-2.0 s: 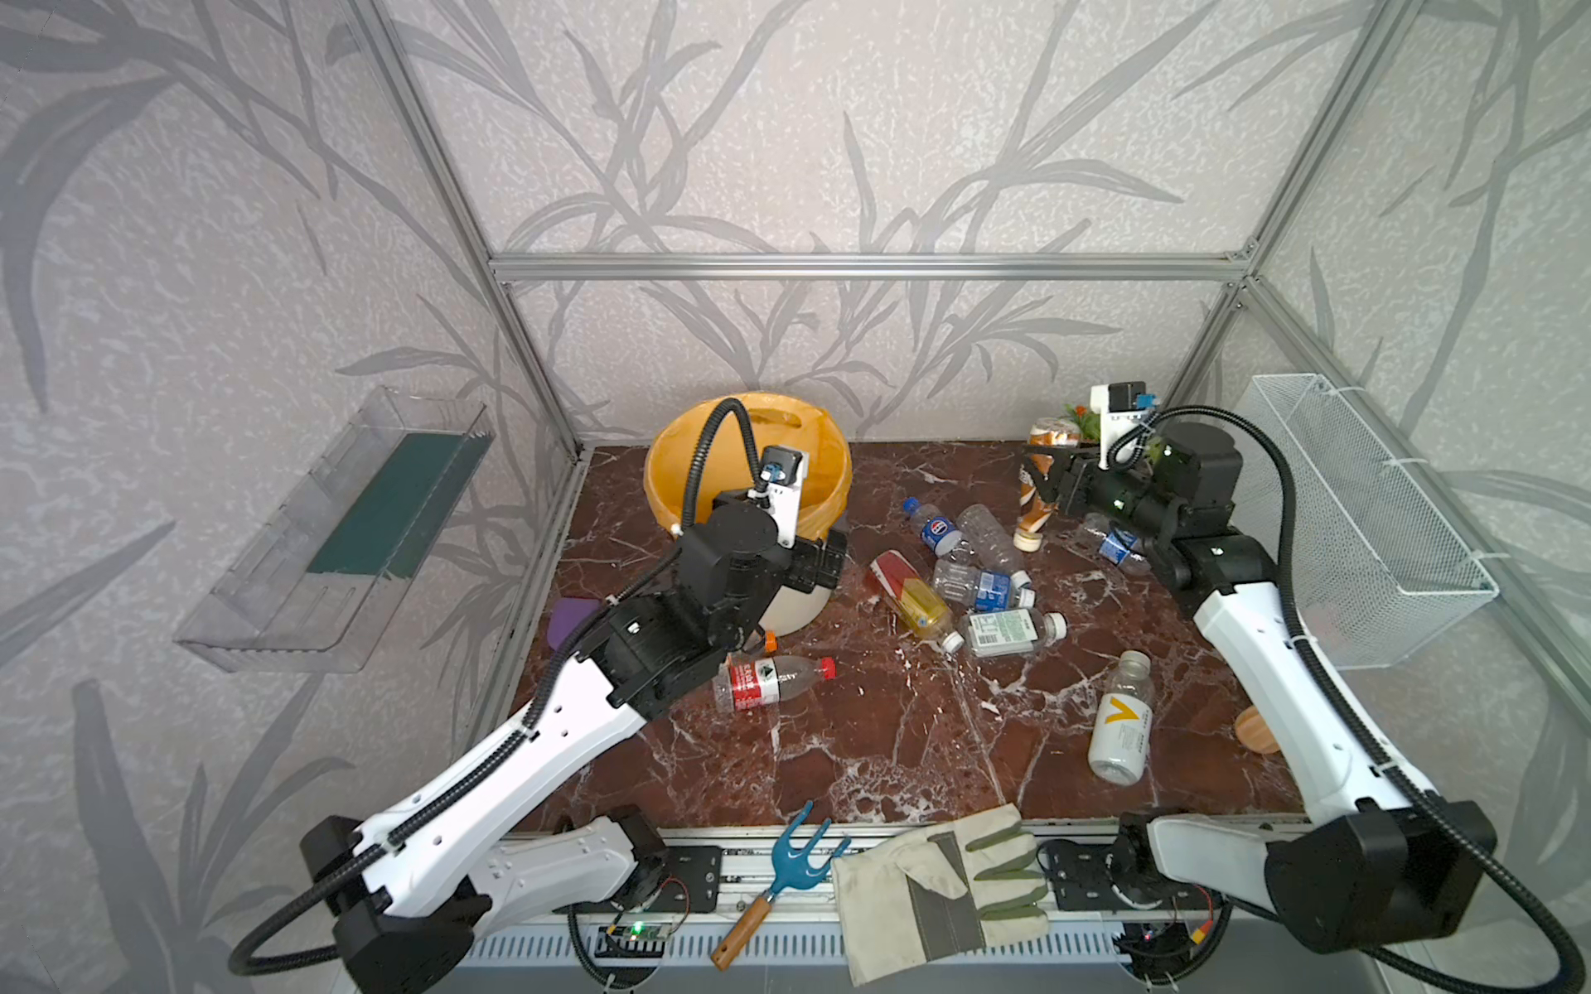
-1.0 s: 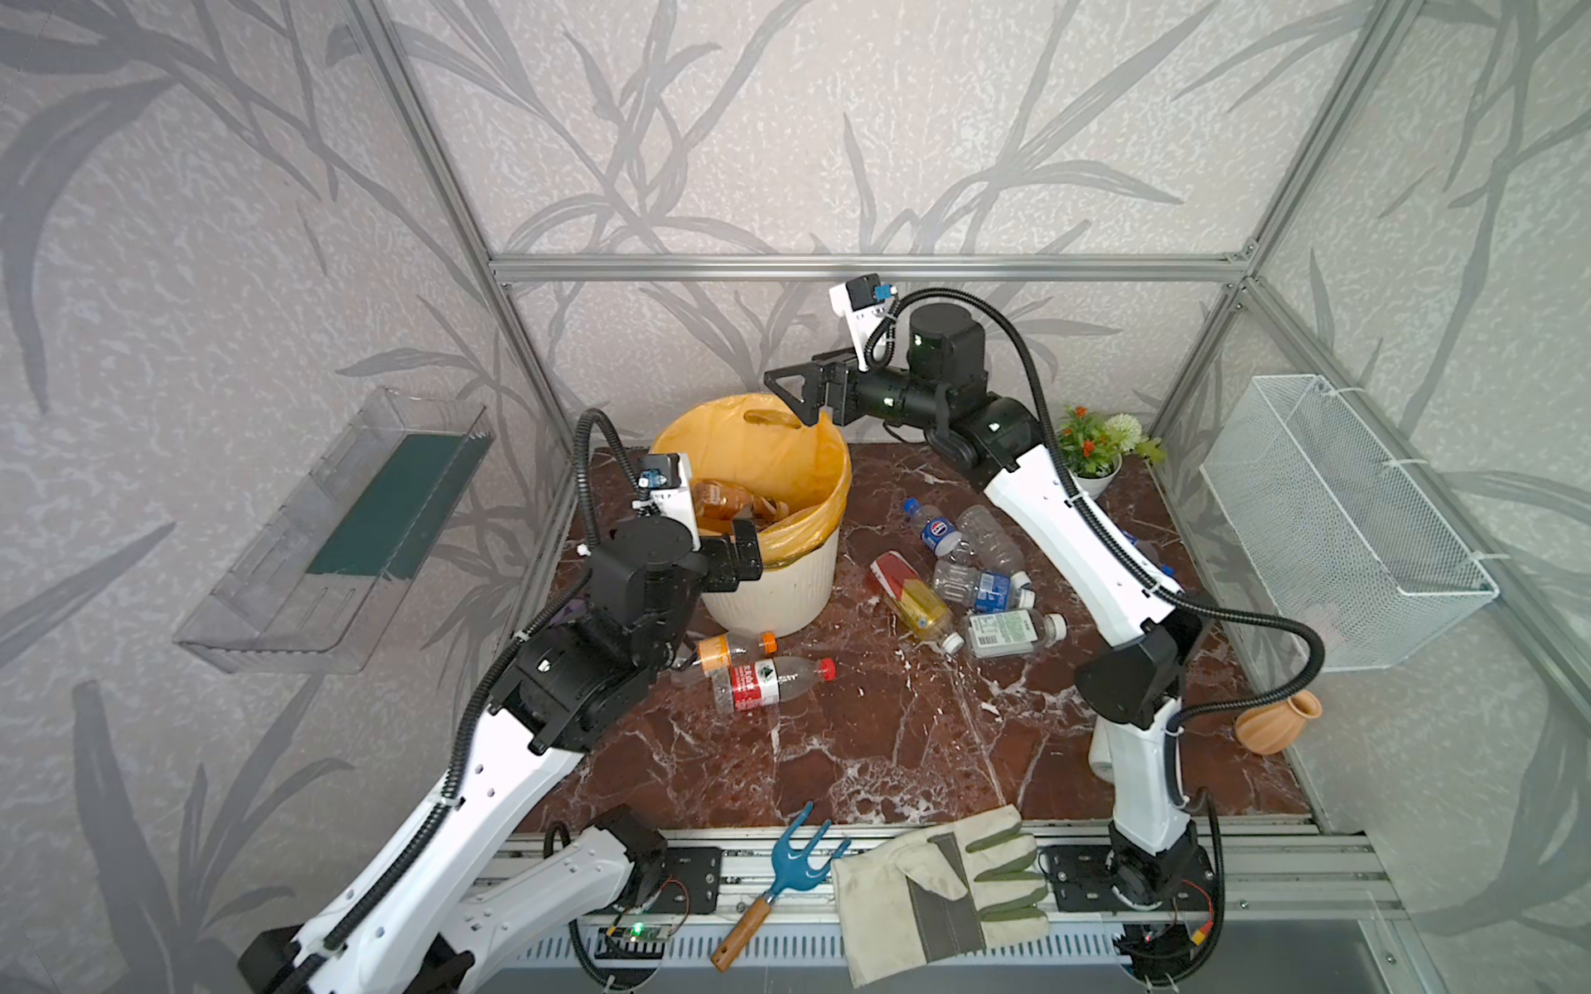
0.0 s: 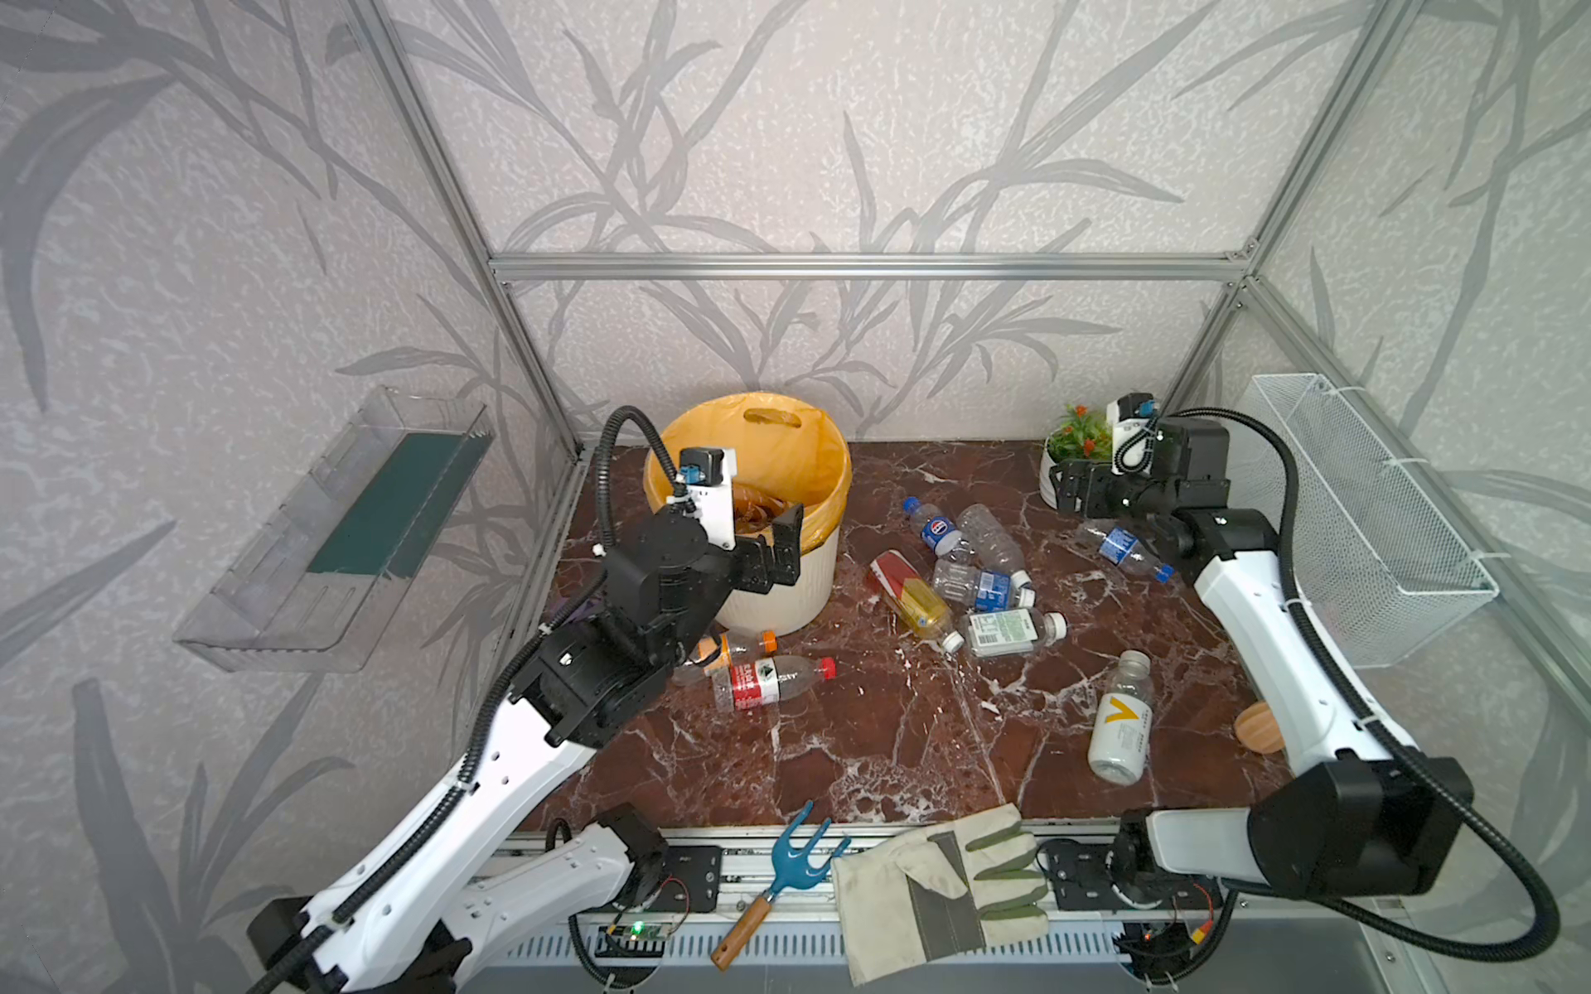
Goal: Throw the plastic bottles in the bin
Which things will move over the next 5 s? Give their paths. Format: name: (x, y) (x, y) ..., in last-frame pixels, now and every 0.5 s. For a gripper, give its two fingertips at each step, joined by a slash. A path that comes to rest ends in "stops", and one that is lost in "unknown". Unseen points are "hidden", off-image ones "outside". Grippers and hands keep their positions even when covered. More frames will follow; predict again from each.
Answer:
clear bottle with blue cap: (1124, 549) (1124, 549) (1124, 547) (1122, 543) (1119, 549) (1117, 566) (1114, 579) (1118, 568) (1114, 518) (998, 514) (875, 514)
robot's left gripper: (722, 498)/(800, 509) (741, 501)/(818, 515) (737, 506)/(814, 521) (739, 512)/(815, 527) (734, 513)/(811, 528) (721, 513)/(800, 527) (715, 513)/(794, 527) (706, 513)/(786, 523) (678, 518)/(759, 517) (643, 528)/(725, 516) (626, 539)/(706, 520)
robot's right gripper: (1053, 471)/(1114, 471) (1096, 526)/(1140, 568) (1115, 528)/(1122, 586) (1130, 516)/(1124, 572) (1123, 530)/(1115, 577) (1111, 553)/(1108, 588) (1103, 568)/(1105, 601) (1107, 547)/(1111, 581) (1097, 503)/(1109, 531) (1008, 453)/(1029, 467) (796, 416)/(829, 413)

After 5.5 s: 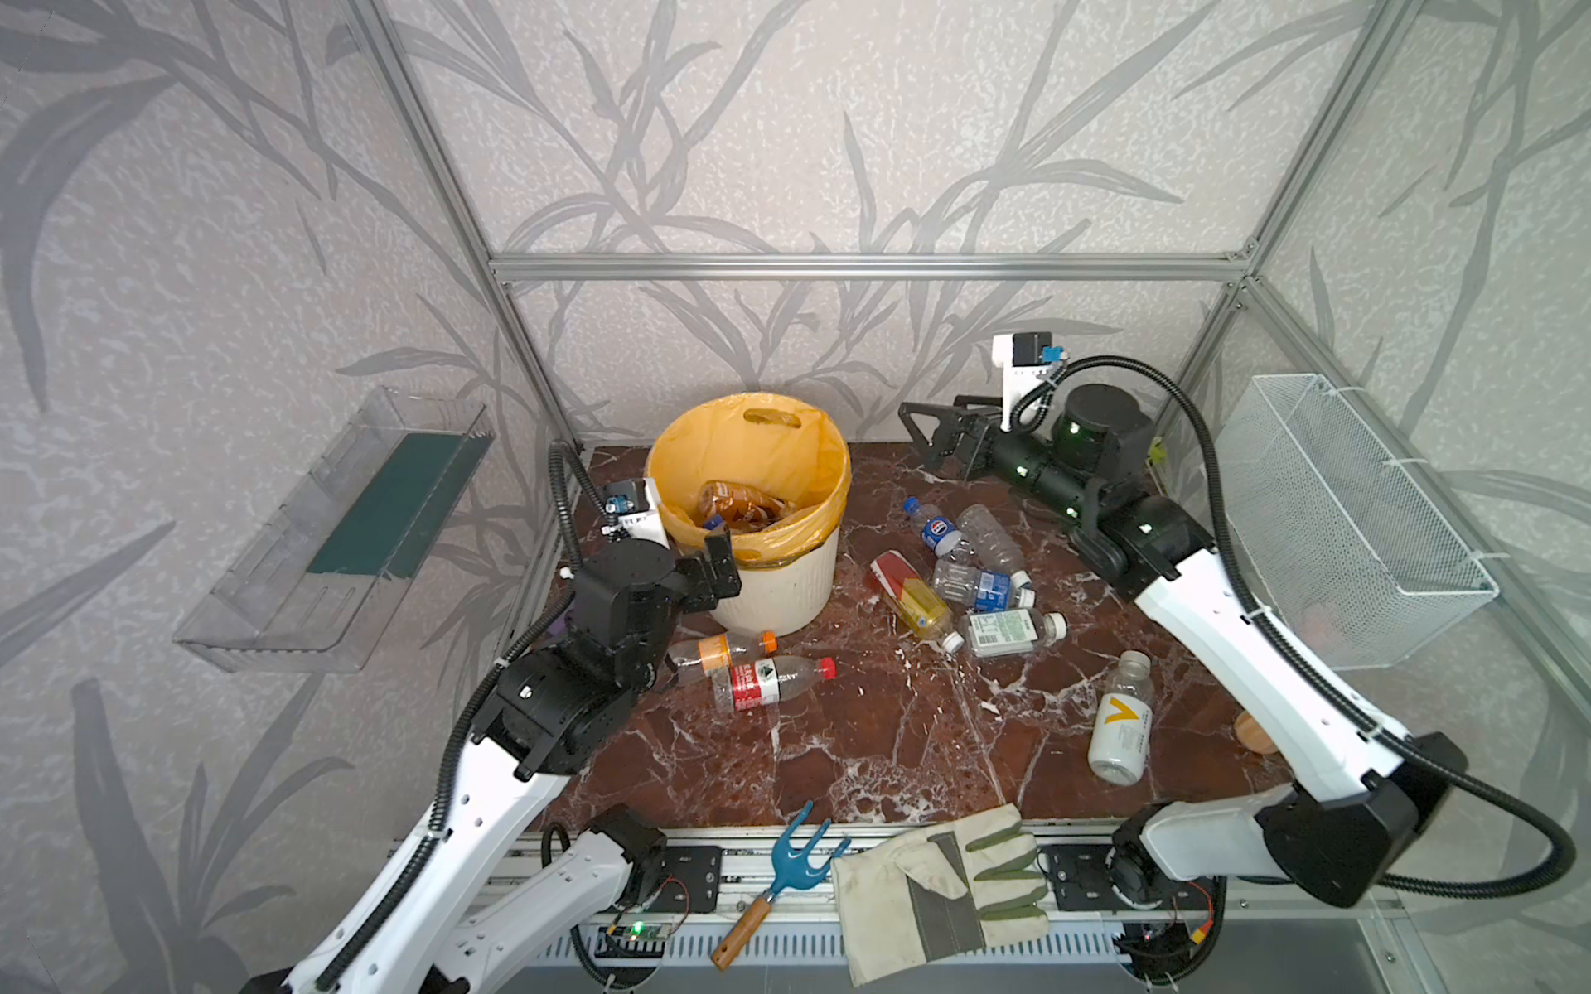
clear unlabelled bottle with white cap: (992, 544) (992, 544) (992, 544) (992, 544) (992, 544) (995, 543) (999, 540) (1046, 497) (986, 453) (843, 485) (761, 505)
robot's left gripper: (645, 540)/(724, 528) (686, 531)/(760, 535) (814, 520)/(878, 563) (871, 535)/(926, 584) (864, 541)/(926, 585) (864, 539)/(926, 581) (858, 535)/(921, 577) (839, 535)/(905, 573) (779, 523)/(856, 550) (699, 526)/(784, 538) (688, 532)/(774, 544)
robot's right gripper: (901, 408)/(952, 401) (1056, 485)/(1105, 503) (1144, 546)/(1178, 593) (1068, 536)/(1110, 558) (991, 526)/(1032, 525) (976, 537)/(1015, 532) (978, 545)/(1010, 542) (1018, 493)/(1052, 497) (967, 437)/(985, 445) (815, 375)/(829, 374) (821, 416)/(860, 406)

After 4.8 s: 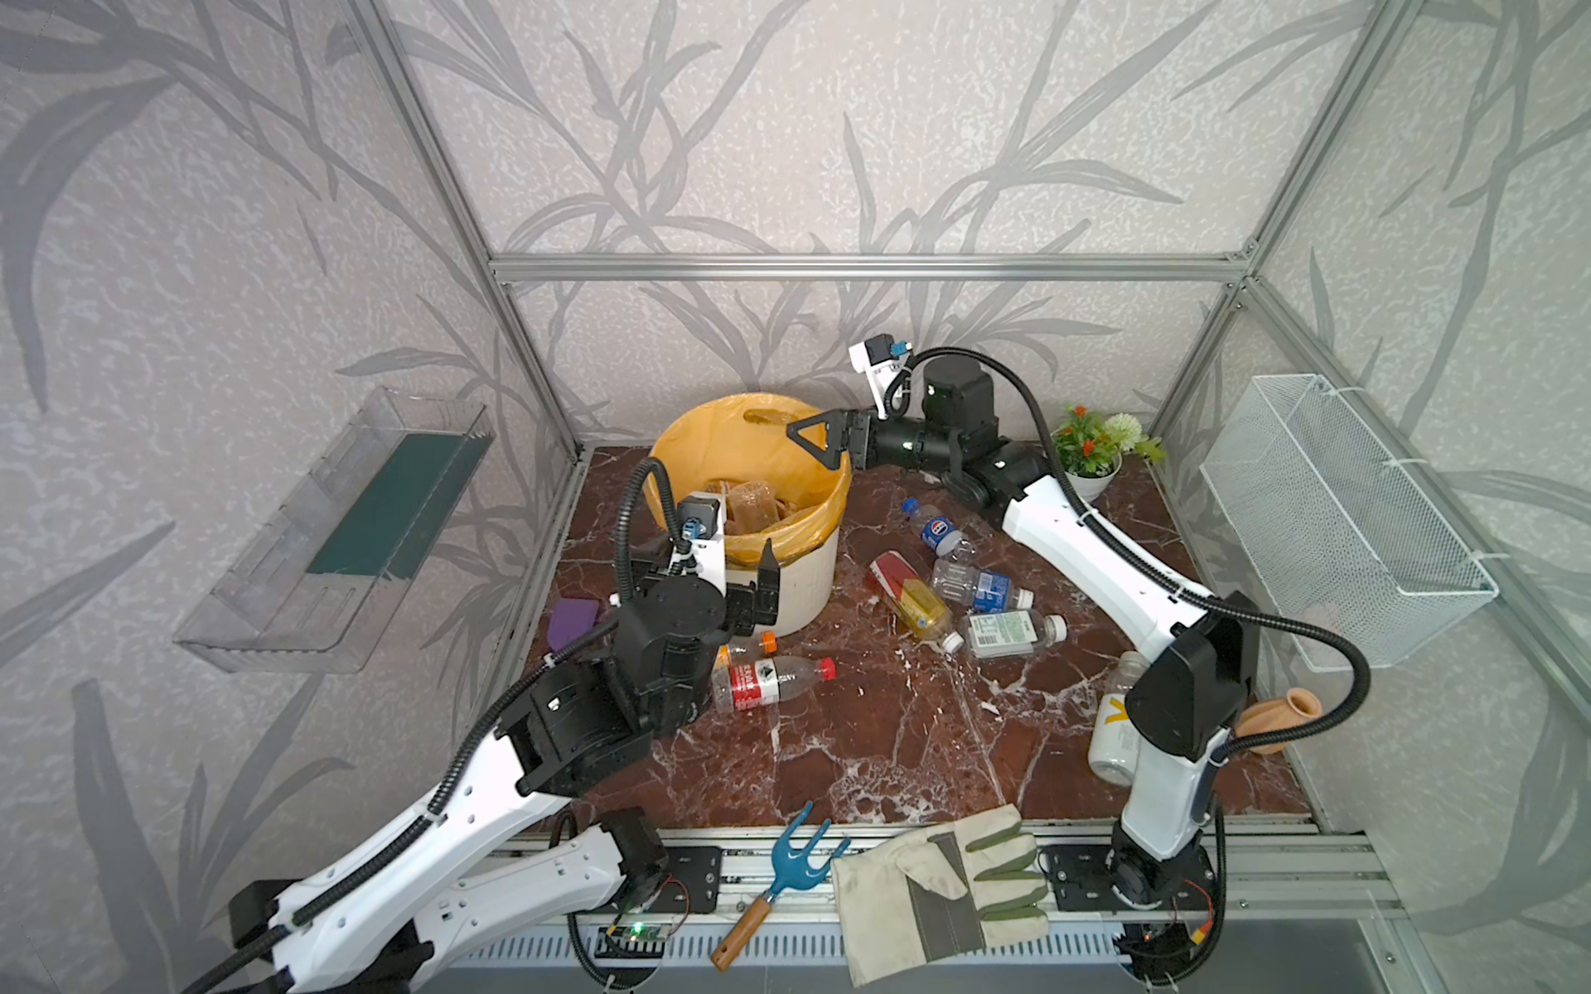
blue-label bottle with blue cap: (940, 532) (940, 532) (940, 532) hidden (940, 532) (940, 532) (940, 532) (938, 531) (935, 529) (955, 504) (978, 478)
robot's left gripper: (684, 532)/(770, 544) (697, 531)/(782, 545) (817, 523)/(894, 535) (918, 504)/(987, 503) (924, 533)/(975, 517) (922, 534)/(965, 509) (919, 549)/(957, 520) (922, 548)/(953, 523) (926, 544)/(949, 526) (933, 525)/(958, 509) (957, 471)/(989, 459)
robot's right gripper: (787, 427)/(822, 422) (930, 408)/(972, 391) (1108, 514)/(1165, 535) (1150, 578)/(1194, 623) (1147, 594)/(1192, 640) (1144, 596)/(1189, 641) (1144, 596)/(1188, 641) (1142, 596)/(1187, 641) (1143, 596)/(1187, 641) (1141, 595)/(1185, 640) (1131, 578)/(1170, 614)

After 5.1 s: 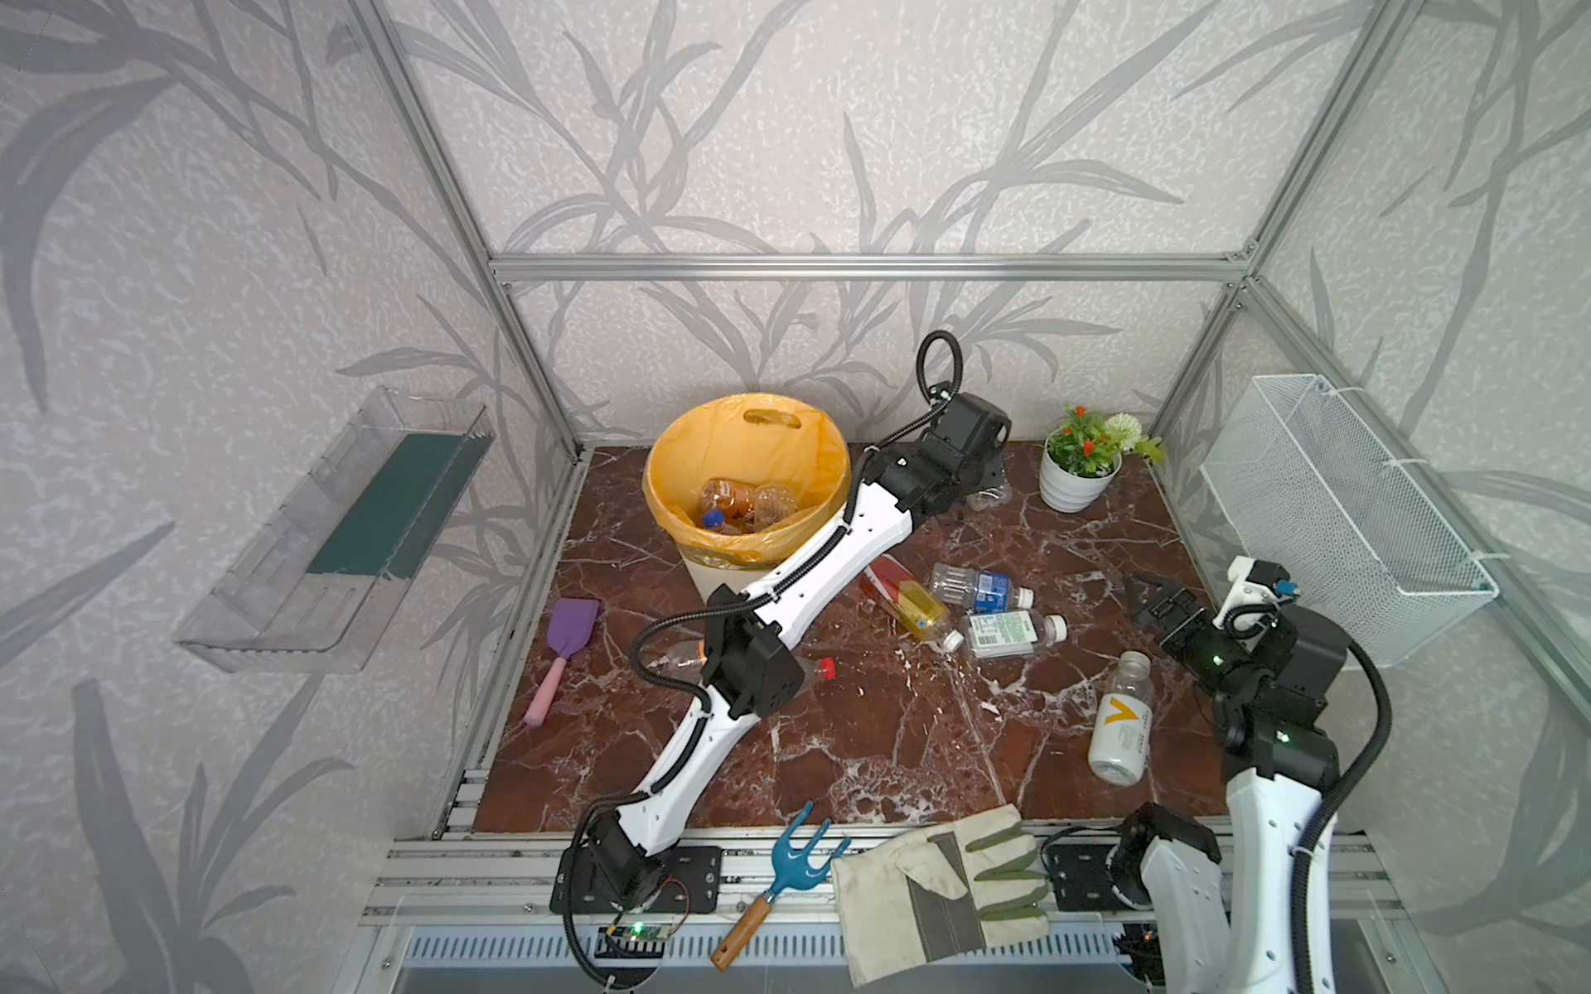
blue-label bottle with blue cap: (982, 472) (1001, 440) (901, 423) hidden hidden hidden hidden hidden (743, 504) stops
robot's left gripper: (968, 465)/(1002, 455) (989, 438)/(1035, 442) (892, 432)/(943, 440) (724, 417)/(783, 406) (709, 426)/(793, 413) (737, 459)/(820, 464) (754, 469)/(834, 487) (732, 487)/(812, 506) (710, 490)/(791, 505) (706, 490)/(788, 504) (694, 493)/(777, 505)
robot's right gripper: (1128, 574)/(1166, 609) (1126, 565)/(1159, 595) (1062, 561)/(1099, 579) (1022, 552)/(1065, 565) (1034, 550)/(1083, 562) (1100, 574)/(1149, 611) (1058, 575)/(1095, 618) (976, 532)/(1032, 528) (982, 595)/(1011, 550) (960, 609)/(978, 568) (957, 604)/(972, 571)

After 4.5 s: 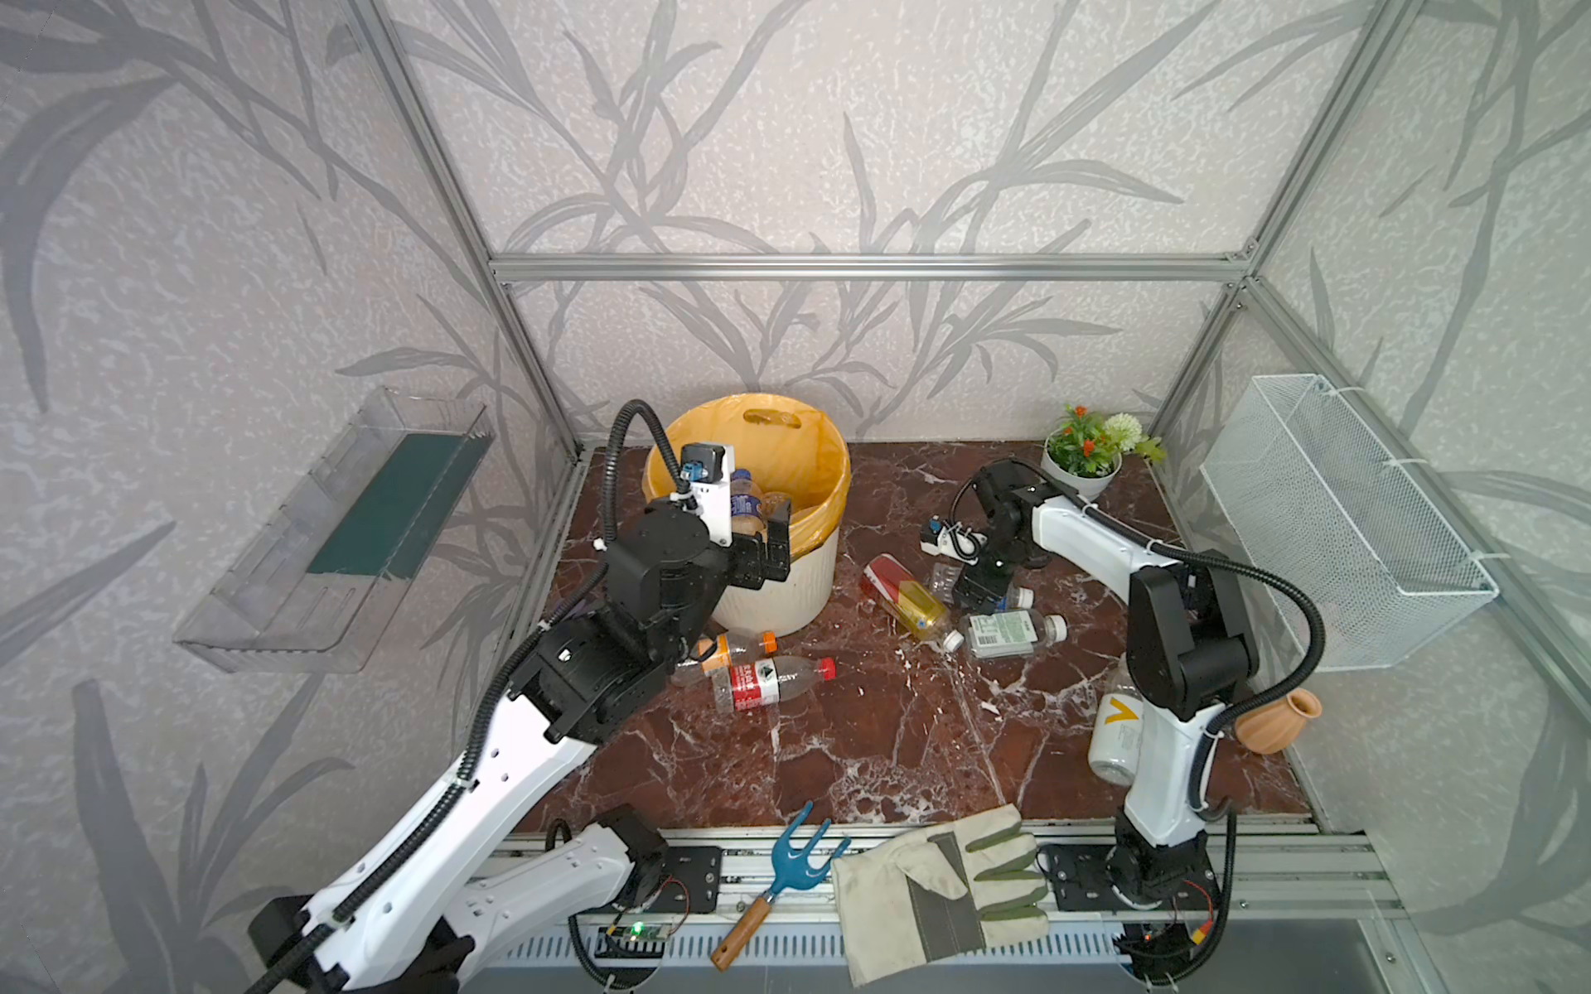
blue-label bottle with white cap: (979, 589) (979, 589) (979, 561) (1014, 507) (990, 455) (819, 474) (720, 483) stops
robot's left gripper: (706, 490)/(788, 504) (694, 493)/(777, 505) (689, 497)/(772, 505) (680, 499)/(763, 502) (639, 508)/(720, 493) (620, 519)/(700, 498) (619, 513)/(699, 494) (620, 536)/(698, 519) (677, 570)/(752, 567) (746, 599)/(817, 616) (777, 598)/(844, 626)
robot's right gripper: (960, 609)/(978, 568) (957, 604)/(972, 571) (955, 580)/(970, 556) (993, 492)/(1019, 475) (989, 442)/(1011, 438) (799, 412)/(826, 393) (869, 383)/(917, 363) (972, 479)/(1022, 468) (1010, 518)/(1059, 517) (1075, 556)/(1127, 586) (1119, 649)/(1177, 702)

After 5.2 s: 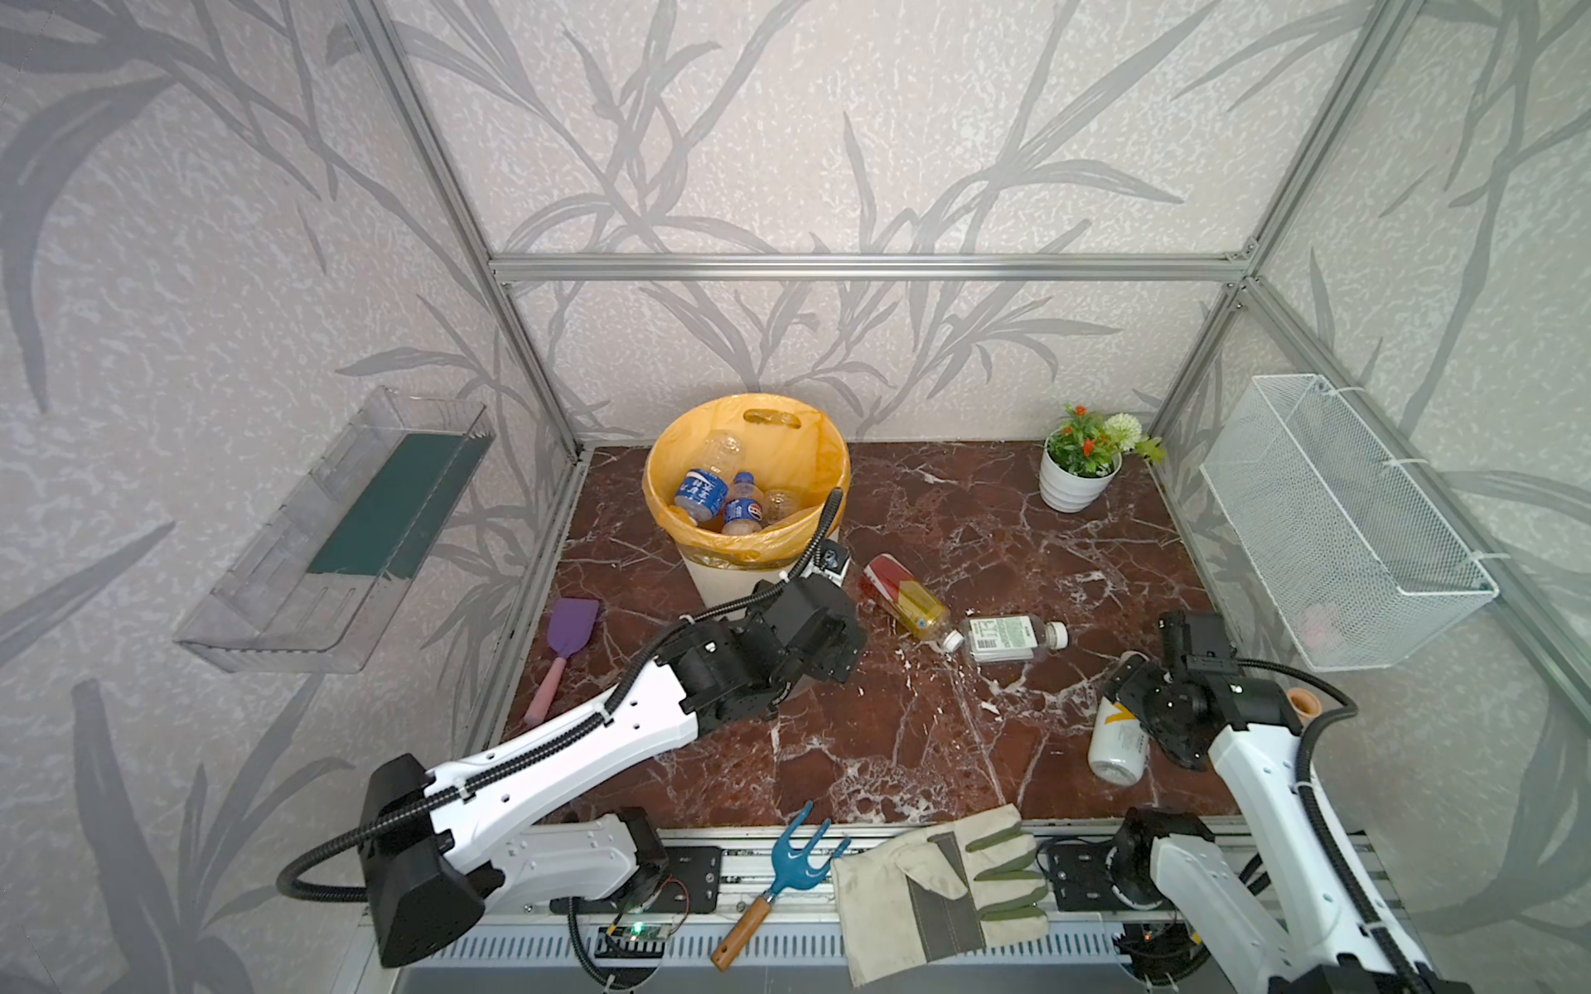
white bottle with yellow V: (1121, 721) (1129, 723) (1134, 708) (1138, 629) (1068, 533) (910, 461) (786, 450) (786, 487) stops
robot's left gripper: (789, 596)/(853, 629) (810, 593)/(873, 629) (811, 593)/(874, 631) (799, 572)/(867, 605) (742, 535)/(820, 558) (658, 532)/(748, 537) (609, 549)/(701, 544) (634, 560)/(722, 558) (689, 619)/(763, 629) (698, 667)/(766, 681) (718, 669)/(782, 684)
robot's right gripper: (1118, 689)/(1170, 736) (1103, 715)/(1147, 752) (1088, 718)/(1128, 753) (1110, 626)/(1145, 652) (1040, 553)/(1066, 560) (884, 461)/(906, 460) (777, 425)/(822, 422) (862, 432)/(915, 412) (986, 481)/(1037, 483) (1030, 495)/(1075, 509) (1033, 500)/(1072, 518)

